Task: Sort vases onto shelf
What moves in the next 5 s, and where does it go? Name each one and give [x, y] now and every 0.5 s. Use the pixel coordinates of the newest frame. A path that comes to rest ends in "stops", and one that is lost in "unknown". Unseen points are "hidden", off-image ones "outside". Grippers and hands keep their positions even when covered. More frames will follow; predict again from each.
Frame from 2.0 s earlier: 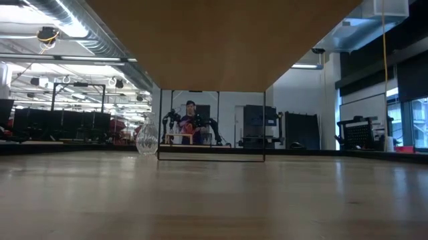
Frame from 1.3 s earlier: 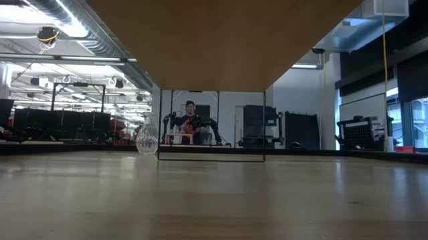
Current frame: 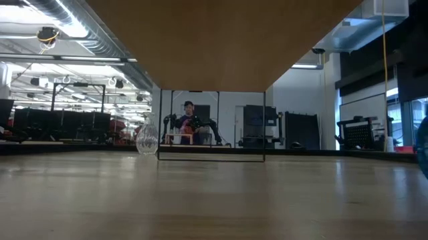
blue glass vase: [426, 147] [422, 101] hidden hidden hidden hidden hidden hidden hidden hidden hidden

